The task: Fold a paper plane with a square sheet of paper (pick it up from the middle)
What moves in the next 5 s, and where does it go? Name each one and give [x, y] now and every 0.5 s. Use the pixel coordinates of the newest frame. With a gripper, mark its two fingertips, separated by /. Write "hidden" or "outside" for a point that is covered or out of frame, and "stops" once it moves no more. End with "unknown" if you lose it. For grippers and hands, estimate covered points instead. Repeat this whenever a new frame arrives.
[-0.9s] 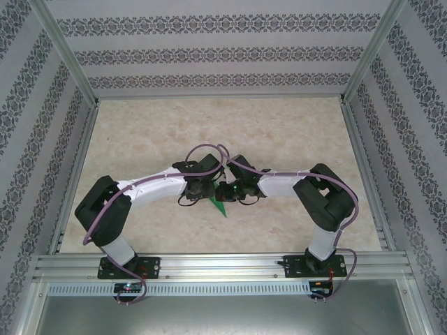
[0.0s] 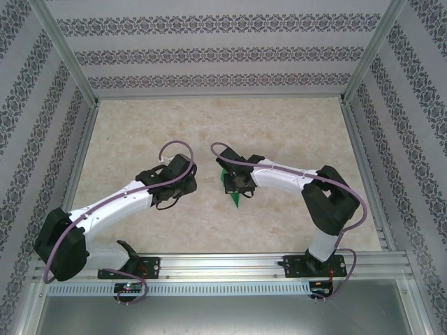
robot's left gripper: [182, 186]/[190, 183] [180, 187]/[189, 184] [181, 187]/[190, 184] [181, 187]/[190, 184] [180, 187]/[189, 183] [179, 186]/[188, 183] [170, 177]/[182, 173] [132, 168]/[159, 161] [113, 175]/[139, 167] [119, 162]/[145, 157] [126, 155]/[151, 153]
robot's right gripper: [234, 188]/[235, 188] [234, 194]/[238, 194] [232, 194]/[237, 193] [230, 192]/[237, 192] [229, 191]/[238, 191] [226, 190]/[238, 189] [236, 161]/[254, 161] [307, 163]/[333, 171] [299, 155]/[324, 160] [297, 151]/[321, 155] [299, 147]/[323, 151]

